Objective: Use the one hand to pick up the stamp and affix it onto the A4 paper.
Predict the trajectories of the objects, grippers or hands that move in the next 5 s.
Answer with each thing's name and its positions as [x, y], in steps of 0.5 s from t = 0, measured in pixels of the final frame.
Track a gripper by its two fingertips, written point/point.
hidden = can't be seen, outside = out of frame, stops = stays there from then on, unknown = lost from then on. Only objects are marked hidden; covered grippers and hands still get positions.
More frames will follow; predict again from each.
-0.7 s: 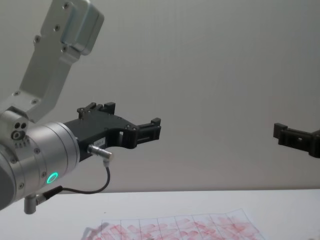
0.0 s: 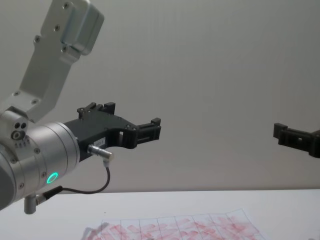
wooden stamp: hidden hidden hidden hidden hidden hidden hidden hidden hidden [319, 230] [299, 221]
right gripper: [277, 130]/[319, 118] [286, 146]/[319, 133] [295, 161]/[319, 149] [302, 173]/[319, 161] outside outside [317, 233]/[319, 218] [311, 233]/[319, 219] [309, 233]/[319, 220] [312, 231]/[319, 224] [291, 220]/[300, 215]

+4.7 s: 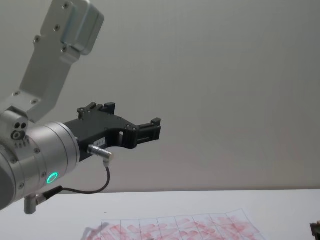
wooden stamp: [319, 230] [285, 215] [252, 200] [219, 221] [210, 236] [218, 234] [254, 224] [290, 214] [319, 209] [319, 225] [318, 229]
right gripper: [313, 230]/[319, 226] [276, 213]/[287, 209] [240, 196]/[254, 192] [206, 220]/[222, 214] [197, 238]/[212, 232] [205, 236]/[221, 230] [243, 225]/[256, 220] [280, 214]/[292, 209] [311, 208]/[319, 204] [314, 223]/[319, 219] [309, 230]/[319, 223]

